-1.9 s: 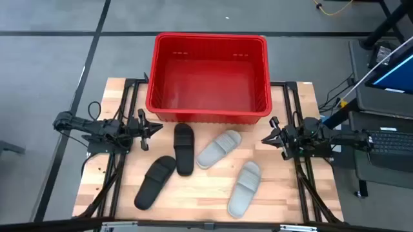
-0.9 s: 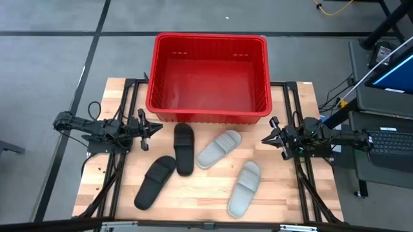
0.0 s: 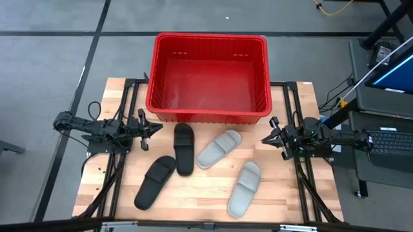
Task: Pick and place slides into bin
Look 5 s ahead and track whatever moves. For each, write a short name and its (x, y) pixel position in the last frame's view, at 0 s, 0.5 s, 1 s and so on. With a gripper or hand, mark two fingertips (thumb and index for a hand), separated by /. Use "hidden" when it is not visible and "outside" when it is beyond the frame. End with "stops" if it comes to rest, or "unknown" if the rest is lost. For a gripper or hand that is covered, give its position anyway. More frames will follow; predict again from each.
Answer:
robot's left gripper: (163, 126)/(163, 127) (163, 126)/(163, 127) (163, 126)/(163, 127) (163, 125)/(163, 126) (161, 130)/(161, 131) (161, 130)/(161, 130) (162, 127)/(162, 127) (171, 130)/(171, 130) (174, 130)/(174, 130) stops
robot's right gripper: (262, 142)/(262, 141) (263, 137)/(263, 135) (262, 136)/(262, 134) (259, 133)/(259, 132) (259, 132)/(259, 132) (259, 132)/(259, 132) (264, 128)/(264, 128) (261, 142)/(261, 142) (259, 175)/(259, 175) (260, 193)/(260, 193) (239, 204)/(239, 202)

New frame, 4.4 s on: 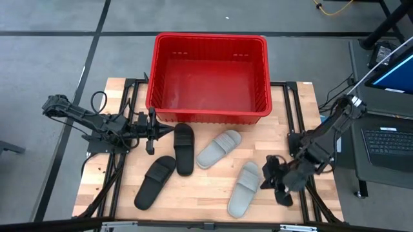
robot's left gripper: (174, 129)/(174, 129) (175, 129)/(175, 130) (174, 133)/(174, 134) (174, 133)/(174, 134) (174, 134)/(174, 134) (174, 134)/(174, 134) (174, 134)/(174, 134) (174, 134)/(174, 134) (174, 137)/(174, 137) stops
robot's right gripper: (261, 189)/(261, 189) (242, 203)/(242, 203) (241, 196)/(242, 194) (244, 195)/(247, 187) (245, 192)/(248, 185) (247, 186)/(250, 181) (250, 183)/(252, 180) (250, 182)/(251, 180) (248, 183)/(248, 183) (244, 188)/(244, 188) (241, 186)/(241, 186)

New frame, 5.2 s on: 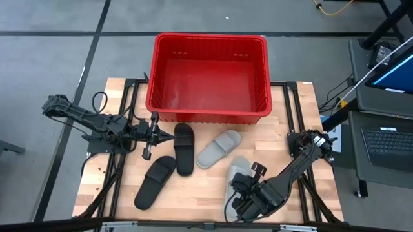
light gray slide: (238, 189) (230, 167) (223, 146) (222, 124) (230, 101) (236, 80) (236, 69) (236, 71) (237, 74) (237, 77) (241, 85)
robot's left gripper: (174, 138)/(174, 138) (174, 138)/(174, 138) (173, 137)/(173, 137) (173, 135)/(173, 135) (172, 124)/(172, 124) (169, 114)/(169, 114) (170, 108)/(170, 108) (170, 104)/(170, 104) (169, 101)/(169, 101) stops
robot's right gripper: (241, 182)/(241, 182) (230, 165)/(230, 165) (223, 139)/(223, 139) (225, 117)/(225, 117) (239, 87)/(239, 87) (243, 69)/(243, 69) (244, 60)/(244, 60) (239, 64)/(239, 64) (241, 68)/(241, 68) (239, 71)/(239, 71) (243, 79)/(243, 79)

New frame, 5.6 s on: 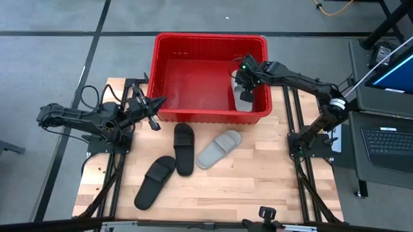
human hand: outside (277, 231)/(279, 224) (279, 229)/(279, 219) (277, 228)/(276, 218) (277, 227)/(277, 218) (277, 227)/(276, 217) (276, 227)/(275, 216) (276, 227)/(274, 216) (276, 226)/(275, 215) (276, 225)/(276, 214) (276, 228)/(277, 218)
robot's right gripper: (243, 85)/(243, 85) (245, 85)/(245, 85) (246, 83)/(246, 83) (245, 85)/(245, 85) (245, 86)/(245, 86) (245, 86)/(245, 86) (245, 88)/(245, 88) (244, 90)/(244, 90) (244, 92)/(244, 88) (244, 92)/(246, 85) (240, 82)/(244, 75)

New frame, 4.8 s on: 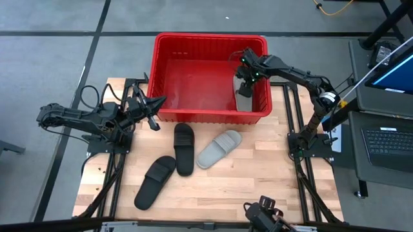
robot's left gripper: (166, 97)/(166, 97) (167, 97)/(167, 97) (167, 98)/(167, 98) (164, 106)/(164, 106) (163, 109)/(163, 110) (163, 109)/(163, 110) (163, 110)/(163, 110) (163, 111)/(163, 111) (164, 113)/(164, 113) stops
robot's right gripper: (242, 87)/(245, 81) (238, 78)/(242, 72) (216, 89)/(219, 81) (208, 115)/(210, 107) (221, 133)/(224, 124) (221, 152)/(224, 143) (218, 158)/(221, 148) (216, 157)/(220, 148) (214, 153)/(220, 146) (214, 145)/(221, 139) (217, 149)/(223, 143)

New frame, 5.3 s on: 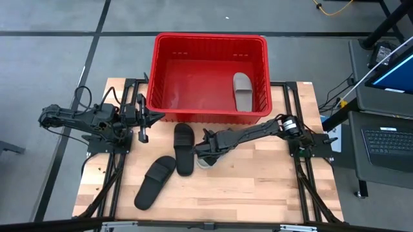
light gray slide: (219, 149) (219, 149) (219, 149) (219, 149) (216, 150) (211, 153) (207, 155) (205, 153) (203, 149) (206, 129) (212, 106)
robot's right gripper: (217, 150)/(223, 144) (220, 147)/(225, 141) (221, 146)/(223, 143) (222, 145)/(222, 145) (222, 145)/(222, 145) (219, 146)/(219, 145) (212, 149)/(213, 149) (209, 146)/(209, 146) (211, 141)/(211, 140) (212, 119)/(212, 119) (218, 96)/(219, 95)

